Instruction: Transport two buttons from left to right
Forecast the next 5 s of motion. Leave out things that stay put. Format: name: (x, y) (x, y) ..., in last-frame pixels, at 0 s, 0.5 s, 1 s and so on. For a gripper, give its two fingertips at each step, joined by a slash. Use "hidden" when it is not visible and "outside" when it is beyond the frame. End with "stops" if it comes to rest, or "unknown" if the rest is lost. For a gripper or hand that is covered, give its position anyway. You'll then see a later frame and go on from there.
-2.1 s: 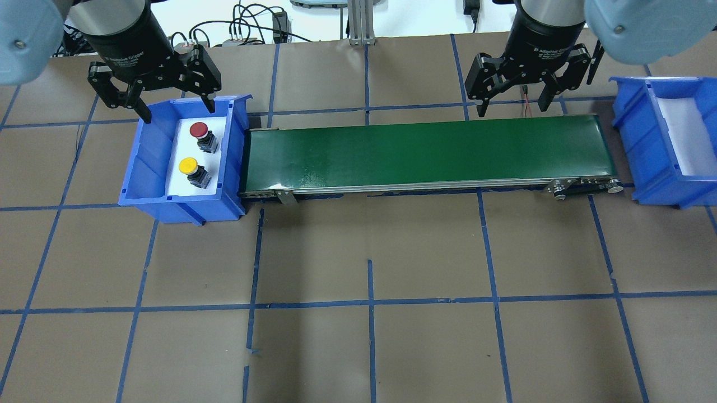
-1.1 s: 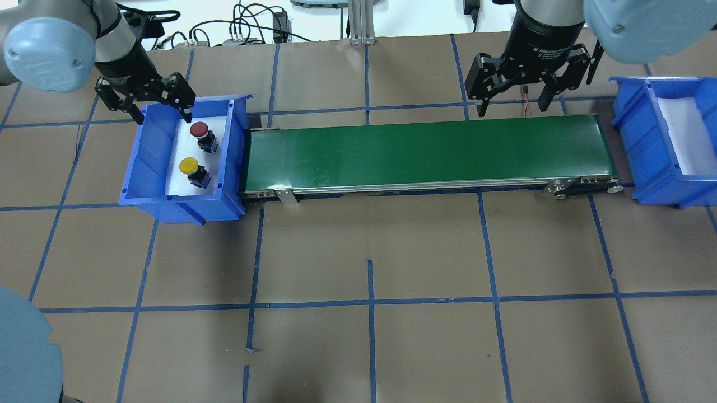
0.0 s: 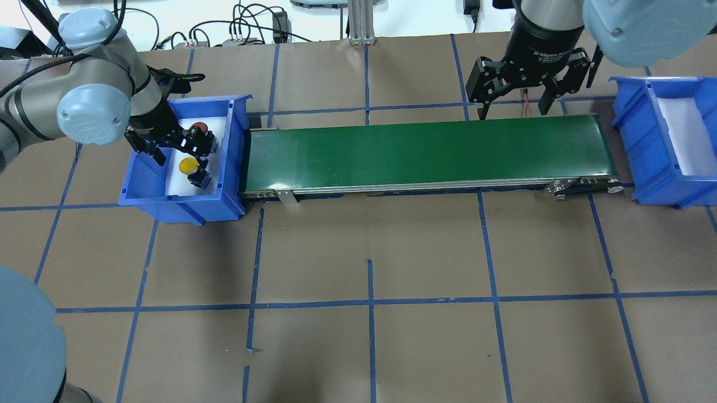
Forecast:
yellow push button: (194, 172) (194, 172) (194, 172) (194, 172) (194, 172) (194, 173) (191, 169) (206, 158) (233, 146) (261, 133) (277, 133)
robot's left gripper: (165, 162)/(204, 164) (173, 164)/(209, 167) (180, 163)/(208, 166) (185, 162)/(205, 164) (187, 165)/(209, 166) (187, 166)/(208, 168) (188, 167)/(202, 168) (173, 139)/(188, 139) (204, 116)/(220, 116) (256, 124)/(272, 122) (273, 134)/(287, 130)

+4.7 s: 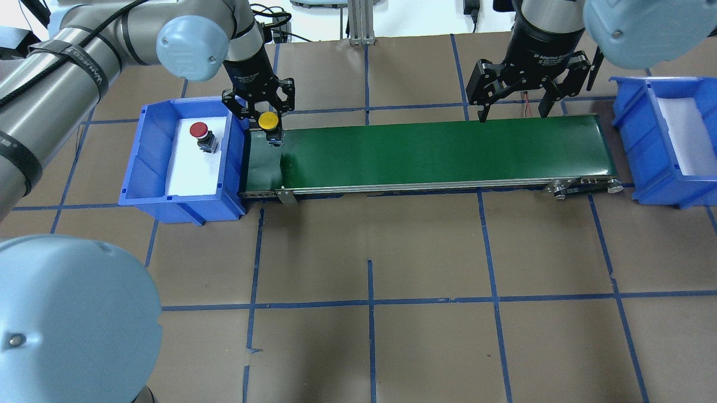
yellow push button: (271, 129) (281, 135) (290, 140) (296, 140) (302, 140) (308, 140) (315, 139) (321, 139) (327, 139) (333, 139) (340, 139)
red push button: (204, 137) (204, 137) (204, 137) (204, 137) (204, 137) (204, 137) (204, 137) (202, 137) (197, 135) (192, 124) (210, 121)
robot's left gripper: (265, 127)/(280, 124) (277, 136)/(291, 133) (272, 136)/(302, 129) (237, 114)/(278, 105) (169, 106)/(209, 100) (169, 118)/(207, 116) (178, 130)/(214, 132) (185, 133)/(212, 135) (187, 132)/(203, 133) (177, 120)/(194, 120) (192, 113)/(212, 111)
robot's right gripper: (483, 119)/(539, 115) (484, 118)/(539, 114) (483, 118)/(539, 114) (482, 119)/(538, 115) (482, 119)/(538, 115) (482, 118)/(538, 114) (480, 119)/(535, 115) (482, 120)/(537, 116) (483, 118)/(539, 114) (493, 115)/(549, 111) (503, 119)/(557, 111)

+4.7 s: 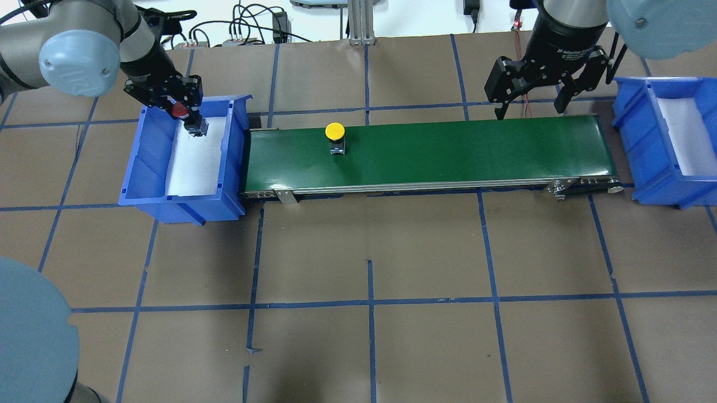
yellow push button: (336, 139) (342, 138) (348, 138) (354, 138) (361, 138) (368, 138) (374, 138) (381, 137) (388, 137) (395, 136) (402, 136)
red push button: (189, 119) (222, 123) (255, 128) (275, 132) (282, 136) (290, 138) (298, 139) (305, 138) (311, 138) (318, 138) (324, 138)
robot's left gripper: (178, 116)/(196, 116) (205, 114)/(225, 112) (253, 124)/(272, 122) (266, 130)/(284, 129) (264, 134)/(288, 133) (249, 122)/(287, 119) (207, 107)/(252, 101) (167, 117)/(218, 111) (178, 119)/(230, 114) (183, 112)/(237, 109) (180, 111)/(234, 107)
robot's right gripper: (499, 116)/(554, 110) (504, 119)/(557, 111) (507, 120)/(561, 111) (516, 119)/(569, 110) (543, 121)/(589, 107) (550, 116)/(584, 92) (551, 114)/(573, 81) (566, 114)/(570, 75) (575, 122)/(573, 84) (578, 123)/(570, 85) (577, 128)/(567, 91)

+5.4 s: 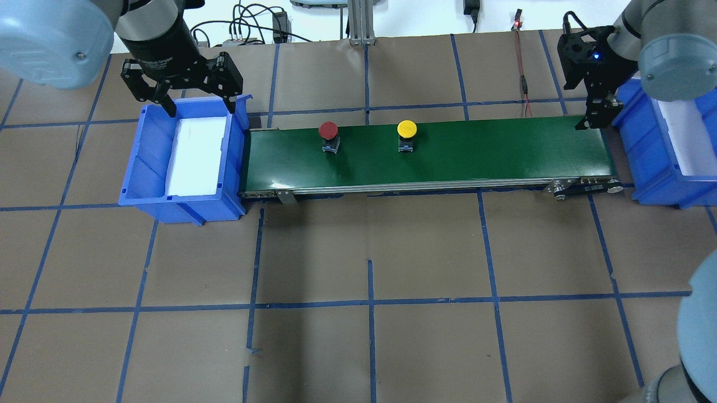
yellow push button: (407, 135) (412, 135) (418, 135) (425, 135) (432, 134) (439, 134) (445, 134) (451, 133) (457, 133) (463, 133) (470, 133)
red push button: (329, 138) (335, 137) (341, 137) (348, 137) (355, 137) (361, 137) (367, 136) (373, 135) (379, 135) (385, 135) (391, 134)

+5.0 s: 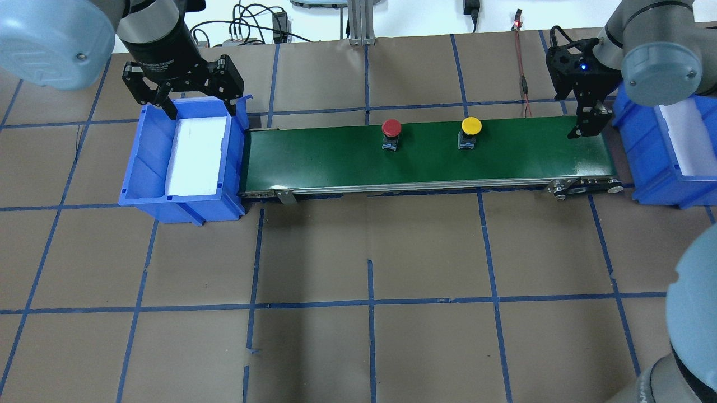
yellow push button: (469, 133) (476, 132) (481, 132) (487, 132) (494, 132) (501, 131) (507, 131) (512, 131) (519, 130) (526, 130) (533, 129)
red push button: (391, 134) (397, 134) (403, 134) (409, 133) (415, 133) (421, 133) (428, 133) (434, 132) (441, 132) (447, 132) (454, 132)

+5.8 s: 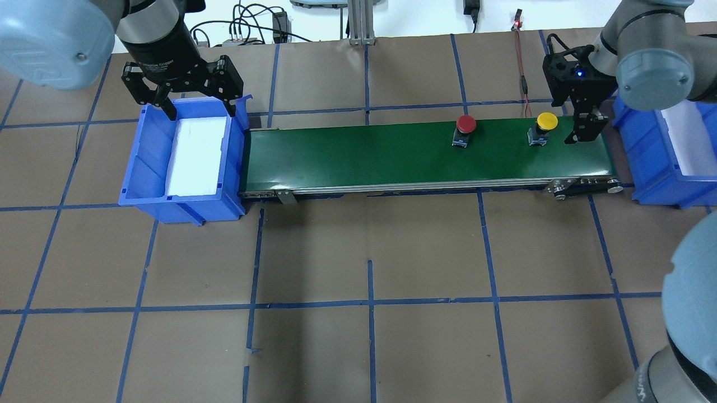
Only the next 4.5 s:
yellow push button: (543, 129) (548, 129) (554, 128) (559, 128) (564, 121) (622, 90) (703, 101) (702, 128) (694, 132) (693, 132)
red push button: (464, 131) (469, 131) (474, 130) (480, 130) (486, 130) (491, 129) (498, 129) (504, 129) (509, 128) (514, 128)
robot's right gripper: (568, 141)/(556, 107) (567, 144)/(555, 110) (567, 145)/(556, 111) (568, 144)/(557, 114) (568, 132)/(564, 119) (627, 99)/(622, 86) (716, 110)/(711, 97) (709, 136)/(703, 123) (706, 143)/(694, 122) (715, 122)/(691, 86)

